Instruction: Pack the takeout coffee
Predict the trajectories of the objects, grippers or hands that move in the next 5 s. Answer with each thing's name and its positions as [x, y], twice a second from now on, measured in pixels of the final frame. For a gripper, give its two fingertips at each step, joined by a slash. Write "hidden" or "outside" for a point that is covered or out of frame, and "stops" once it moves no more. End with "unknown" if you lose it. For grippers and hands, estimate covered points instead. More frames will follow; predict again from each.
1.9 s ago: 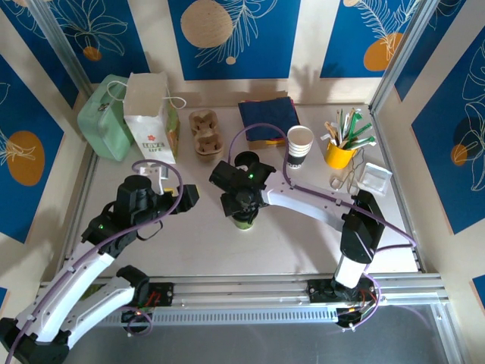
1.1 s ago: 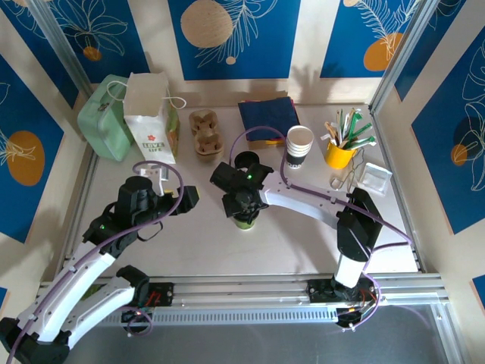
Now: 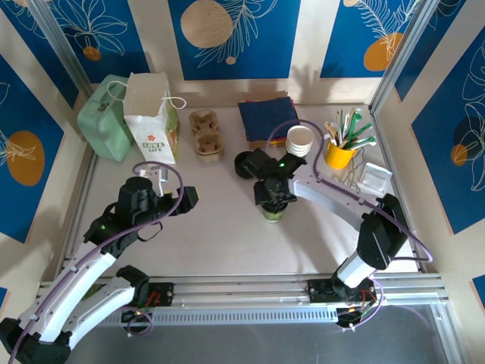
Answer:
green coffee cup with black lid: [274, 207] [310, 198] [337, 192] [344, 193] [339, 190] stops
robot's left gripper: [170, 193]/[193, 189] [169, 194]/[192, 191] [170, 195]/[193, 191] [171, 195]/[194, 191] [172, 195]/[195, 191] [172, 195]/[194, 191] [172, 195]/[194, 190] [171, 192]/[194, 187] [176, 179]/[200, 174] [187, 169]/[207, 164] [194, 156]/[210, 150]
robot's right gripper: [270, 190]/[291, 188] [318, 179]/[339, 183] [343, 177]/[363, 185] [353, 178]/[372, 187] [343, 175]/[363, 183] [339, 173]/[360, 182] [341, 170]/[364, 179] [326, 156]/[350, 166] [279, 162]/[298, 166] [256, 172]/[275, 171] [251, 181]/[270, 177]

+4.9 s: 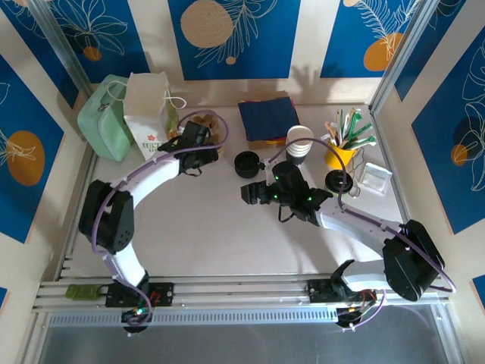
brown pulp cup carrier: [206, 133] [206, 133] [206, 133] [206, 133] [206, 133] [206, 133] [206, 132] [206, 129] [207, 122] [210, 138] [217, 169]
robot's left gripper: [194, 158]/[210, 152] [193, 151]/[208, 144] [193, 148]/[204, 142] [193, 149]/[204, 143] [196, 148]/[203, 143] [197, 149]/[201, 146] [197, 146]/[200, 144] [197, 141]/[199, 140] [198, 134]/[199, 133] [191, 148]/[192, 148] [190, 179]/[192, 179]
robot's right gripper: [250, 181]/[270, 178] [254, 177]/[274, 174] [254, 178]/[274, 175] [254, 180]/[274, 177] [254, 181]/[274, 178] [254, 180]/[274, 178] [254, 181]/[274, 178] [254, 180]/[274, 177] [254, 180]/[274, 177] [255, 178]/[276, 174] [242, 164]/[265, 156]

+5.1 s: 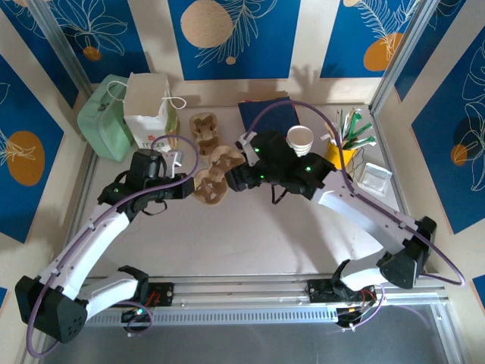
brown pulp cup carrier: [218, 175] [220, 182] [221, 183] [221, 184] [222, 185] [222, 186] [222, 185] [225, 186] [234, 190] [242, 192] [246, 192]
robot's left gripper: [191, 183]/[193, 183] [192, 187]/[194, 187] [193, 189]/[195, 189] [193, 189]/[195, 189] [193, 189]/[195, 189] [193, 189]/[195, 189] [193, 189]/[195, 189] [192, 189]/[196, 189] [163, 160]/[181, 157] [121, 124]/[142, 116] [110, 106]/[125, 101]
robot's right gripper: [237, 167]/[259, 157] [223, 176]/[243, 164] [219, 177]/[234, 166] [220, 177]/[234, 167] [222, 180]/[236, 170] [223, 181]/[238, 171] [223, 181]/[236, 172] [225, 180]/[234, 174] [235, 183]/[244, 178] [244, 187]/[253, 182] [249, 188]/[257, 182]

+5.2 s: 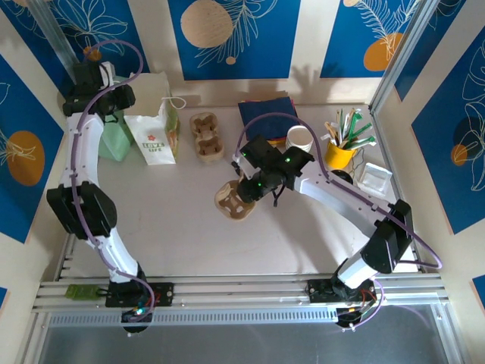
brown pulp cup carrier: [248, 191] [252, 187] [253, 187] [256, 188] [259, 188] [267, 186] [277, 181] [283, 175] [270, 169] [250, 168] [239, 171]
white printed paper bag: [152, 119] [152, 119] [152, 119] [151, 141] [153, 166] [171, 189] [197, 202] [220, 204] [229, 203] stops
robot's left gripper: [114, 100]/[128, 96] [121, 101]/[129, 100] [128, 102]/[129, 102] [121, 115]/[122, 115] [125, 150]/[126, 150] [142, 172]/[142, 172] [173, 185]/[174, 185] [199, 185]/[199, 185] [206, 185]/[211, 183] [176, 185]/[188, 184] [166, 187]/[180, 185]
robot's right gripper: [250, 186]/[259, 181] [254, 183]/[262, 178] [255, 184]/[264, 179] [256, 185]/[265, 180] [260, 185]/[270, 180] [268, 184]/[278, 179] [279, 174]/[290, 168] [289, 163]/[300, 157] [268, 158]/[278, 149] [250, 162]/[258, 153] [244, 166]/[251, 156]

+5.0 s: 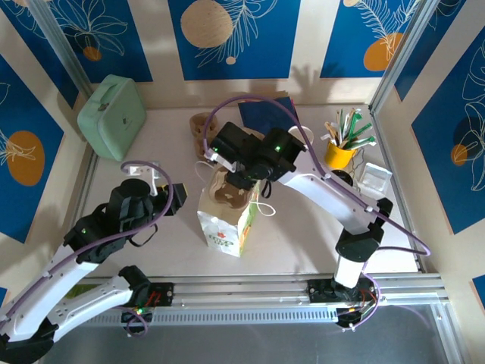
brown pulp cup carrier: [239, 171] [233, 186] [228, 198] [228, 204] [231, 203] [232, 202] [232, 202] [230, 202] [230, 205] [231, 209] [231, 211]
robot's left gripper: [166, 187]/[180, 185] [162, 187]/[176, 185] [162, 189]/[176, 188] [165, 190]/[179, 189] [186, 192]/[200, 196] [194, 188]/[206, 193] [198, 188]/[208, 193] [194, 187]/[199, 189] [195, 184]/[198, 185] stops
robot's right gripper: [244, 166]/[251, 155] [237, 180]/[243, 169] [233, 191]/[239, 180] [233, 198]/[239, 188] [233, 199]/[239, 189] [235, 197]/[242, 187] [236, 197]/[243, 188] [234, 199]/[240, 190] [234, 202]/[240, 194] [235, 206]/[241, 197] [236, 209]/[242, 201]

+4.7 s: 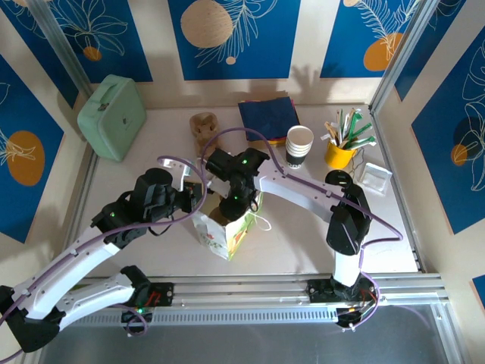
robot's left gripper: [197, 184]/[199, 184] [198, 184]/[200, 185] [198, 185]/[199, 185] [196, 184]/[197, 184] [195, 183]/[196, 183] [195, 183]/[196, 183] [196, 184]/[196, 184] [196, 184]/[196, 184] [195, 183]/[197, 183] [193, 181]/[197, 182] [181, 179]/[193, 182]
robot's right gripper: [236, 207]/[242, 199] [236, 211]/[242, 202] [236, 212]/[242, 204] [236, 214]/[242, 206] [237, 216]/[244, 208] [236, 217]/[247, 204] [233, 204]/[245, 191] [232, 182]/[249, 170] [252, 169]/[274, 170] [253, 180]/[274, 185] [254, 183]/[262, 186]

